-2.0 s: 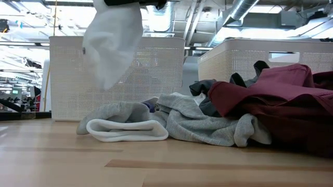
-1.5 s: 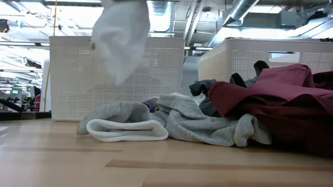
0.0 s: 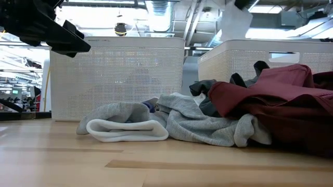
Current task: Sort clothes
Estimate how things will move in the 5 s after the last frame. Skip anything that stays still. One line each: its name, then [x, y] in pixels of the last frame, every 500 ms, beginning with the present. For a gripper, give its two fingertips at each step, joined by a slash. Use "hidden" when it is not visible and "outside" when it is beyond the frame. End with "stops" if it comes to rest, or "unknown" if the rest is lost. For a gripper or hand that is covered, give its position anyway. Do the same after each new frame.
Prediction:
small white garment: [236, 25] [243, 45] hidden hidden hidden hidden hidden hidden hidden hidden hidden
right gripper: [236, 5]/[240, 8] [245, 36]/[248, 37] [251, 67]/[254, 68] [252, 74]/[256, 74] [249, 73]/[259, 75] [244, 68]/[257, 71] [232, 52]/[241, 55] [230, 25]/[235, 28] [237, 13]/[242, 14] [241, 54]/[252, 53] [226, 84]/[234, 93]

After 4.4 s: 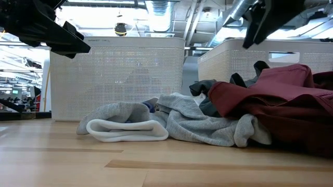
dark gray Puma underwear: [229, 91] [229, 91] [228, 93] [223, 83] [198, 53] [177, 47] [169, 46] [183, 51] [185, 36] [167, 12] [135, 10]
large white garment: [197, 102] [197, 102] [197, 102] [197, 102] [202, 102] [203, 101] [204, 100] [204, 100] [205, 99] stops
left gripper: [88, 51]/[90, 48] [88, 51]/[90, 48] [88, 51]/[90, 48] [91, 45]/[93, 41] [108, 5]/[109, 1] [113, 7]/[114, 1] [130, 8]/[130, 1] [163, 5]/[163, 0] [167, 2]/[167, 0] outside outside
right gripper: [245, 48]/[257, 43] [226, 81]/[234, 91] [229, 97]/[236, 101] [212, 57]/[215, 59] outside outside outside outside outside outside outside

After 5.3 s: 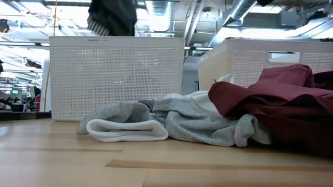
left gripper: outside [112, 54]/[113, 52] [108, 77]/[110, 76] [110, 87]/[116, 86] [108, 83]/[118, 81] [108, 54]/[114, 52] [108, 28]/[111, 26] outside outside outside outside

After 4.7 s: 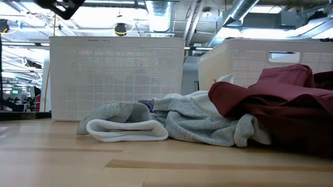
red bra: hidden hidden hidden hidden hidden [32, 10] [94, 6] [113, 3] [125, 2] stops

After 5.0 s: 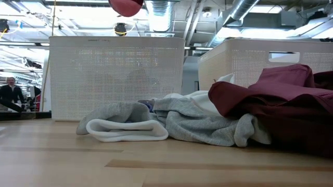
red bra: [126, 3] [125, 4] [132, 4] [146, 1] hidden hidden hidden [223, 1] [232, 8] [246, 21] [251, 48]
right gripper: outside outside outside outside outside outside outside outside outside [249, 7]/[251, 8] [250, 36]/[252, 37]

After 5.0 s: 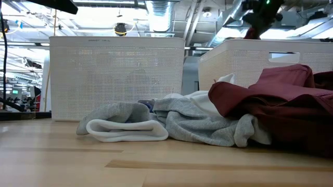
large white garment: [205, 98] [205, 98] [205, 98] [205, 98] [205, 98] [205, 98] [205, 98] [205, 98] [205, 98] [204, 96] [197, 79]
right gripper: [250, 36]/[252, 37] [247, 63]/[249, 64] [245, 75]/[250, 76] [243, 70]/[254, 71] [245, 47]/[252, 48] outside outside [227, 46]/[237, 45] [218, 68]/[225, 72] [215, 81]/[219, 84] outside

